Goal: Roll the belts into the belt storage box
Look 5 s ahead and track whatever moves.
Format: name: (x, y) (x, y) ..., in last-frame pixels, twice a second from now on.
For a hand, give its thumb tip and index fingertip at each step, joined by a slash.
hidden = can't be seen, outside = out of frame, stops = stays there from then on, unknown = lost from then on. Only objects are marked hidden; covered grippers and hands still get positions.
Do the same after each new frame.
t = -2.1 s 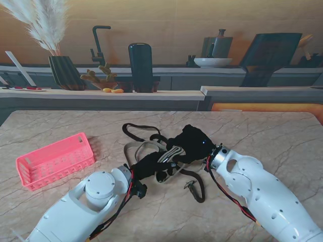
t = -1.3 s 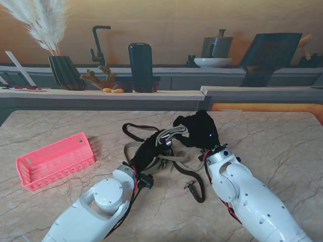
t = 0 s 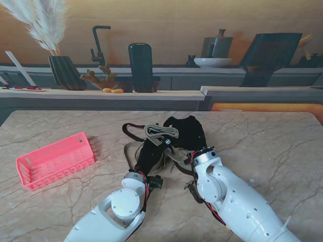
grey woven belt: (165, 140) (163, 143) (163, 145) (168, 155) (173, 163) (173, 166) (172, 167) (173, 164) (175, 154) (175, 142) (174, 131)
left hand: (169, 141)/(158, 125) (165, 134)/(153, 123) (168, 136)/(163, 128) (172, 146)/(169, 138) (176, 155)/(174, 148) (178, 161)/(174, 153) (178, 164)/(172, 153) (176, 158)/(171, 148) (173, 146)/(169, 136) (171, 140)/(165, 127) (168, 137)/(163, 124)
right hand: (166, 137)/(165, 125) (163, 146)/(161, 131) (166, 152)/(164, 134) (176, 154)/(168, 138) (182, 154)/(167, 140) (181, 158)/(165, 145) (178, 160)/(164, 148) (177, 156)/(166, 145) (177, 145)/(172, 134) (179, 131)/(175, 119) (182, 117)/(180, 105)

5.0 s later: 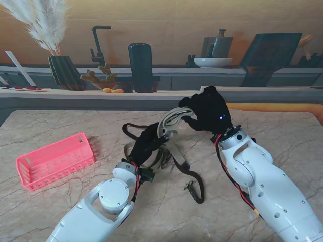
grey woven belt: (174, 131) (173, 130) (173, 130) (172, 131) (168, 134) (164, 136) (163, 140) (167, 146) (172, 155) (173, 159) (173, 162)
left hand: (168, 137)/(163, 124) (169, 135)/(162, 122) (170, 132)/(162, 120) (171, 130)/(161, 118) (170, 131)/(159, 116) (168, 132)/(157, 114) (169, 134)/(159, 117) (174, 140)/(164, 126) (180, 153)/(175, 140) (182, 160)/(179, 147) (182, 162)/(178, 149)
right hand: (182, 117)/(180, 105) (182, 116)/(181, 103) (182, 115)/(182, 102) (180, 116)/(181, 102) (174, 126)/(174, 111) (167, 137)/(167, 120) (166, 144)/(165, 126) (172, 147)/(167, 129) (180, 150)/(169, 133) (183, 153)/(165, 138) (183, 155)/(163, 141)

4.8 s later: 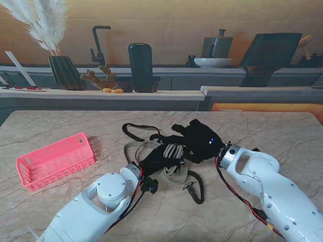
grey woven belt: (174, 161) (173, 162) (172, 163) (172, 160) (175, 148) (178, 134) (176, 132) (169, 135) (162, 139) (159, 142) (164, 149)
left hand: (183, 162)/(179, 149) (182, 162)/(178, 150) (181, 163)/(176, 152) (180, 157)/(173, 146) (175, 150)/(169, 138) (176, 148)/(174, 136) (179, 148)/(178, 135) (176, 144)/(171, 131) (172, 139)/(162, 126) (168, 141)/(162, 128) (174, 150)/(171, 139)
right hand: (183, 155)/(163, 140) (182, 155)/(163, 143) (180, 156)/(163, 145) (179, 153)/(167, 142) (184, 141)/(177, 128) (188, 126)/(184, 112) (184, 125)/(183, 110) (177, 134)/(175, 118) (170, 144)/(166, 126) (166, 153)/(163, 134) (175, 157)/(167, 138)

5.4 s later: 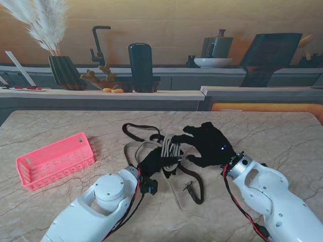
grey woven belt: (171, 157) (171, 164) (172, 166) (172, 166) (174, 154) (176, 137) (174, 129) (164, 130) (158, 133) (155, 136) (149, 135)
left hand: (180, 159)/(180, 150) (181, 166)/(182, 157) (182, 168)/(180, 158) (181, 168)/(178, 157) (177, 157)/(172, 146) (172, 145)/(166, 135) (172, 142)/(166, 134) (170, 139)/(162, 129) (167, 139)/(159, 127) (165, 141)/(157, 127) (160, 140)/(151, 126)
right hand: (187, 157)/(172, 140) (188, 156)/(166, 142) (184, 160)/(163, 148) (182, 161)/(166, 149) (182, 152)/(173, 139) (183, 139)/(180, 124) (180, 132)/(181, 117) (171, 139)/(171, 122) (166, 147)/(165, 128) (164, 153)/(162, 134) (164, 157)/(163, 138)

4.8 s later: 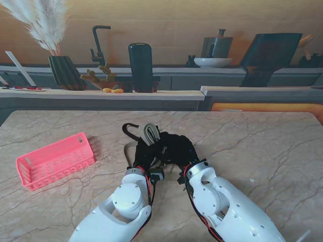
grey woven belt: (153, 138) (141, 131) (123, 123) (89, 129) (73, 140) (74, 145) (78, 148) (76, 153) (77, 154) stops
left hand: (165, 142)/(156, 127) (153, 136)/(143, 124) (134, 131)/(122, 118) (92, 138)/(84, 122) (72, 150)/(67, 134) (75, 154)/(68, 139) (80, 157)/(71, 143) (83, 160)/(70, 147) (81, 158)/(67, 146) (78, 157)/(67, 142) (76, 159)/(70, 143)
right hand: (162, 157)/(159, 137) (168, 156)/(169, 139) (174, 155)/(176, 141) (177, 154)/(179, 143) (177, 154)/(180, 143) (178, 153)/(180, 143) stops

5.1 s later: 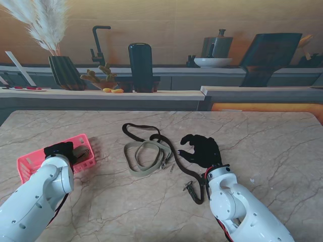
left hand: (76, 160)/(71, 143) (77, 159)/(70, 144) (81, 158)/(71, 144) (85, 156)/(73, 145) (101, 147)/(91, 136) (133, 154)/(128, 146) (151, 156)/(148, 150) (153, 151)/(150, 146) (152, 150)/(149, 146) stops
right hand: (179, 151)/(181, 143) (178, 151)/(181, 143) (178, 151)/(181, 143) (179, 151)/(182, 143) (178, 152)/(181, 143) (180, 166)/(179, 155) (203, 185)/(189, 175) (207, 190)/(189, 184) (204, 190)/(186, 188) (201, 188)/(189, 187) (199, 186)/(192, 186)

